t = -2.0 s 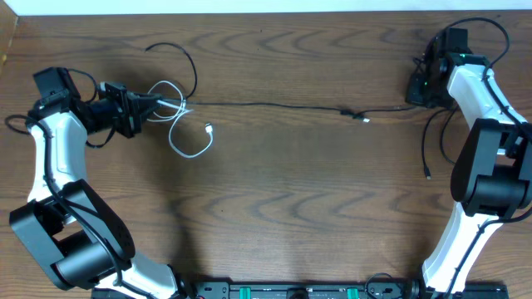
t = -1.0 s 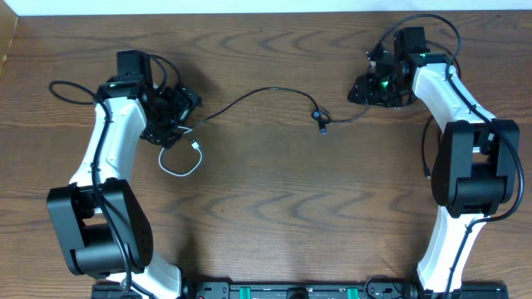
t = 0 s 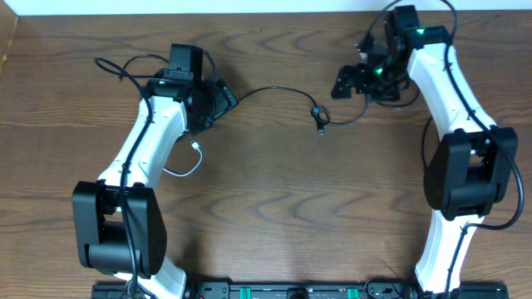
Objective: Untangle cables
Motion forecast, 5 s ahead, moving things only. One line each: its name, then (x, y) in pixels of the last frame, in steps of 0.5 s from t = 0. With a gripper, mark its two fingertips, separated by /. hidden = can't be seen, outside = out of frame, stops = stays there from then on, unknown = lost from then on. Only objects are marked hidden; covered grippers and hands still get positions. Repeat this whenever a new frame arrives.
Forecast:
long black cable: (403, 105) (411, 102) (422, 99) (413, 100) (397, 105) (390, 107) (384, 109) (378, 112) stops
short black cable: (213, 92) (211, 92) (211, 92) (205, 91) (196, 89) (193, 88) (190, 87) (187, 87) (184, 85) stops
robot's left gripper: (207, 120)/(234, 101) (220, 111)/(230, 104) (216, 111)/(227, 104) (214, 111)/(226, 103) (242, 108)/(256, 97) (252, 108)/(268, 94) (240, 111)/(259, 97) (225, 115)/(242, 97) (253, 115)/(256, 88) (267, 110)/(269, 92) (263, 104)/(264, 98)
robot's right gripper: (333, 95)/(366, 99) (315, 104)/(327, 102) (310, 118)/(321, 110) (295, 113)/(295, 113) (273, 101)/(273, 101) (263, 88)/(263, 88) (252, 79)/(252, 79) (248, 82)/(248, 82) (241, 86)/(241, 86) (237, 86)/(237, 86) (234, 89)/(234, 89)

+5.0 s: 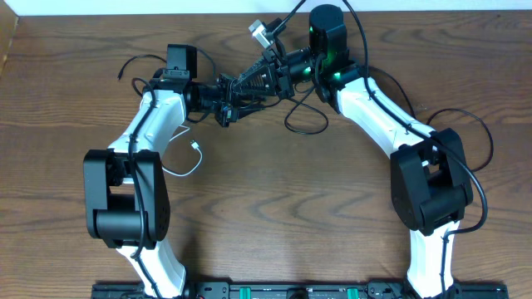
long black cable: (378, 115) (376, 115) (372, 117) (371, 118) (371, 118) (371, 118) (371, 118) (373, 118) (373, 118) (366, 123) (356, 129)
short black cable: (183, 85) (183, 86) (178, 88) (175, 88) (175, 87) (175, 87) (173, 89) (173, 90) (173, 90) (170, 89) (167, 89)
robot's left gripper: (263, 104)/(264, 98) (236, 117)/(237, 114) (221, 115)/(224, 103) (254, 110)/(255, 95) (256, 101)/(256, 100) (234, 92)/(234, 84) (243, 110)/(242, 98) (247, 117)/(247, 103) (256, 115)/(256, 112) (247, 114)/(247, 112) (224, 120)/(224, 118)
robot's right gripper: (234, 89)/(234, 89) (235, 90)/(235, 90) (228, 97)/(228, 97) (223, 97)/(223, 97) (223, 97)/(223, 97) (223, 97)/(223, 97) (224, 96)/(224, 96) (225, 94)/(225, 94) (225, 94)/(225, 94) (225, 94)/(225, 94) (226, 99)/(223, 92)

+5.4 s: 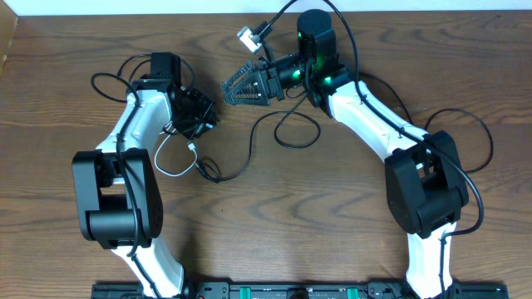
long black cable: (348, 135) (356, 129) (364, 124) (366, 123) (366, 123) (364, 124) (363, 124) (364, 123) (369, 119) (370, 116) (370, 115)
short black cable: (165, 88) (169, 101) (170, 104) (170, 104) (170, 104) (170, 104) (170, 104) (170, 104) (175, 107) stops
robot's left gripper: (216, 121)/(218, 119) (181, 133)/(187, 122) (171, 139)/(186, 117) (170, 141)/(187, 115) (170, 141)/(187, 115) (169, 140)/(187, 113) (170, 136)/(191, 108) (172, 135)/(193, 107) (201, 112)/(210, 103) (219, 103)/(221, 102) (229, 104)/(231, 104)
robot's right gripper: (226, 99)/(223, 92) (229, 126)/(238, 123) (208, 161)/(217, 148) (215, 166)/(220, 158) (210, 172)/(219, 158) (207, 170)/(218, 151) (207, 178)/(215, 155) (216, 176)/(216, 176) (224, 141)/(224, 141) (235, 128)/(235, 128) (233, 132)/(233, 132)

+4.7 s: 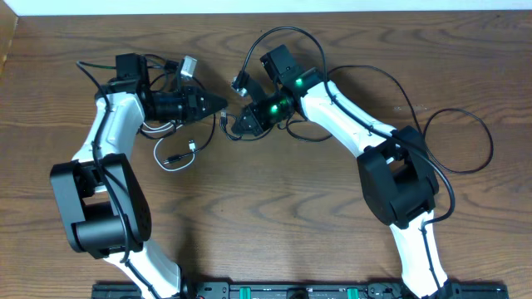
long black cable: (370, 115) (370, 115) (370, 114) (371, 114) (371, 114) (371, 114) (374, 112) (379, 109) (379, 108) (378, 108) (374, 110)
robot's left gripper: (225, 103)/(226, 102) (229, 104)/(230, 104) (226, 105)/(226, 104) (226, 105)/(227, 105) (220, 105)/(221, 105) (219, 105)/(219, 105) (221, 105)/(222, 105) (221, 105)/(222, 105) (226, 106)/(227, 105) (221, 107)/(224, 106) (201, 113)/(208, 109)
robot's right gripper: (234, 131)/(234, 131) (233, 131)/(233, 131) (232, 129)/(232, 129) (230, 121)/(230, 121) (231, 124)/(231, 124) (231, 127)/(231, 127) (231, 118)/(231, 118) (231, 103)/(231, 103) (224, 101)/(224, 101) (224, 101)/(224, 101) (228, 105)/(228, 105)

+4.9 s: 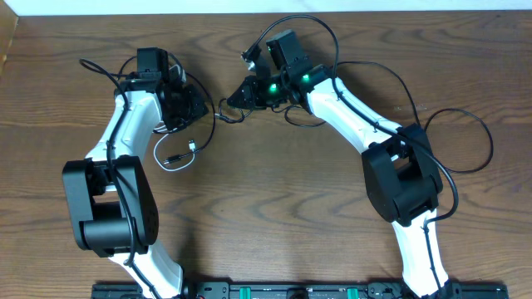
long black cable: (374, 110) (374, 110) (374, 111) (374, 111) (374, 111) (375, 111) (377, 111) (377, 112) (366, 116) (359, 119) (371, 117)
robot's left gripper: (201, 113)/(207, 109) (212, 109)/(220, 104) (217, 111)/(227, 107) (219, 112)/(229, 108) (219, 110)/(228, 107) (218, 110)/(227, 106) (221, 111)/(231, 108) (228, 109)/(239, 108) (209, 114)/(212, 113) (203, 114)/(206, 113) (216, 111)/(219, 110)
robot's right gripper: (229, 104)/(229, 104) (228, 108)/(228, 108) (236, 102)/(236, 102) (240, 100)/(240, 100) (241, 100)/(241, 100) (241, 101)/(241, 101) (247, 93)/(247, 93) (242, 96)/(242, 96) (240, 95)/(240, 95) (245, 96)/(249, 96) (235, 115)/(246, 114)

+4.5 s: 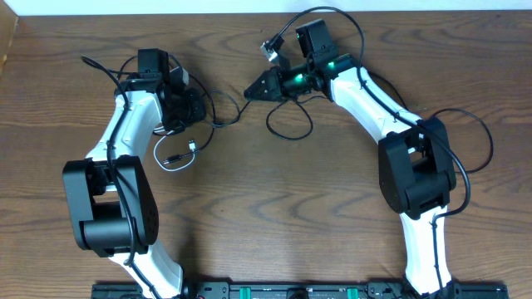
long black cable: (359, 119) (371, 117) (382, 116) (389, 115) (400, 114) (421, 114) (447, 117) (465, 123) (471, 133) (474, 137) (474, 137)
robot's left gripper: (203, 114)/(206, 113) (216, 111)/(219, 110) (226, 110)/(228, 108) (229, 109)/(231, 107) (217, 115)/(234, 102) (216, 115)/(234, 103) (216, 115)/(233, 103) (216, 115)/(233, 103) (214, 116)/(232, 103) (208, 118)/(234, 102) (208, 116)/(233, 100)
robot's right gripper: (245, 96)/(249, 96) (235, 115)/(246, 114) (229, 135)/(242, 122) (224, 129)/(235, 114) (247, 115)/(247, 115) (306, 103)/(306, 103) (368, 110)/(368, 110) (433, 117)/(437, 117) (429, 117)/(468, 123) (434, 105)/(473, 111) (434, 105)/(473, 111)

